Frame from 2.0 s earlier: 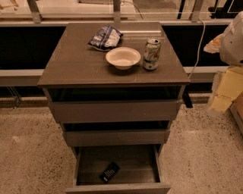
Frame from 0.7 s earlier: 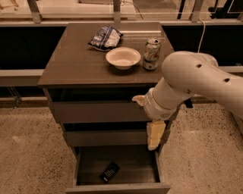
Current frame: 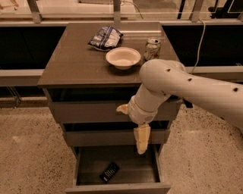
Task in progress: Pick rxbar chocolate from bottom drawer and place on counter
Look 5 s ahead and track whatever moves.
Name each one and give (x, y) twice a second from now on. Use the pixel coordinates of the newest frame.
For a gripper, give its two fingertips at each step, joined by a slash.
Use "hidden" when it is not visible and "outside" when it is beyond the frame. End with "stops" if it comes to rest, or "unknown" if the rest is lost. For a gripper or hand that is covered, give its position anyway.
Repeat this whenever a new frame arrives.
robot gripper: (117, 110)/(141, 153) (104, 132)/(130, 169) (102, 142)/(128, 177) (101, 146)/(125, 179) (100, 151)/(122, 182) (100, 154)/(122, 183) (101, 156)/(124, 183) (101, 156)/(124, 183) (103, 150)/(125, 178) (105, 150)/(126, 177) (105, 155)/(125, 179)

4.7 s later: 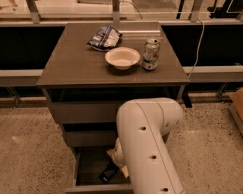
robot gripper: (107, 152)/(126, 177) (104, 156)/(124, 180) (103, 158)/(123, 181) (103, 158)/(122, 181) (103, 158)/(121, 181) (104, 159)/(121, 181) (104, 159)/(120, 181) (104, 161)/(118, 180) (105, 165)/(114, 177) (105, 168)/(109, 174) (104, 170)/(106, 172)

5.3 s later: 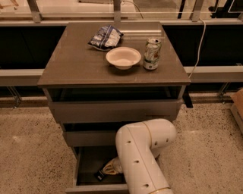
robot gripper: (103, 170)/(104, 172) (102, 168)/(103, 170) (102, 168)/(102, 170) (102, 164)/(105, 174) (103, 156)/(111, 181) (107, 151)/(113, 183) (110, 150)/(111, 183) (114, 148)/(109, 181) (115, 147)/(107, 179) stops

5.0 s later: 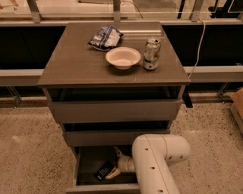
black chocolate RXBAR: (104, 171) (104, 171) (104, 171) (104, 171) (104, 170) (104, 170) (104, 171) (103, 173) (102, 174) (99, 171) (98, 169)
robot gripper: (114, 147)/(106, 178) (113, 149)/(106, 180) (113, 152)/(107, 183) (111, 154)/(106, 180) (108, 157)/(104, 178) (106, 159)/(103, 178) (107, 158)/(103, 181) (105, 163)/(102, 180) (104, 167)/(102, 177) (101, 165)/(100, 174) (99, 163)/(99, 172)

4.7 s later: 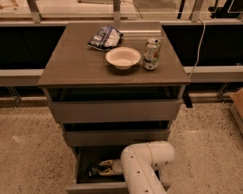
black chocolate RXBAR: (99, 170) (98, 168) (98, 167) (98, 166) (97, 162) (97, 159) (97, 157) (97, 155) (96, 149) (90, 141) (84, 135)
robot gripper: (100, 164)/(99, 173) (99, 163)/(98, 171) (100, 162)/(99, 171) (101, 161)/(99, 169) (101, 157)/(99, 166) (101, 154)/(100, 163) (101, 153)/(100, 161) (101, 150)/(100, 159) (100, 144)/(100, 153) (96, 134)/(96, 145) (92, 127)/(92, 138)

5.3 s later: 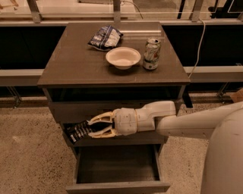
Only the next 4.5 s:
black chocolate RXBAR: (80, 131) (75, 125) (73, 116) (71, 106) (68, 96) (69, 79) (68, 67) (69, 59) (74, 54) (77, 53)
robot gripper: (88, 123)/(89, 135) (84, 116)/(84, 128) (80, 107)/(81, 119) (77, 97)/(79, 109) (75, 88)/(76, 99) (75, 70)/(76, 82) (73, 57)/(74, 69) (72, 48)/(73, 59) (76, 44)/(76, 54) (79, 43)/(77, 52)

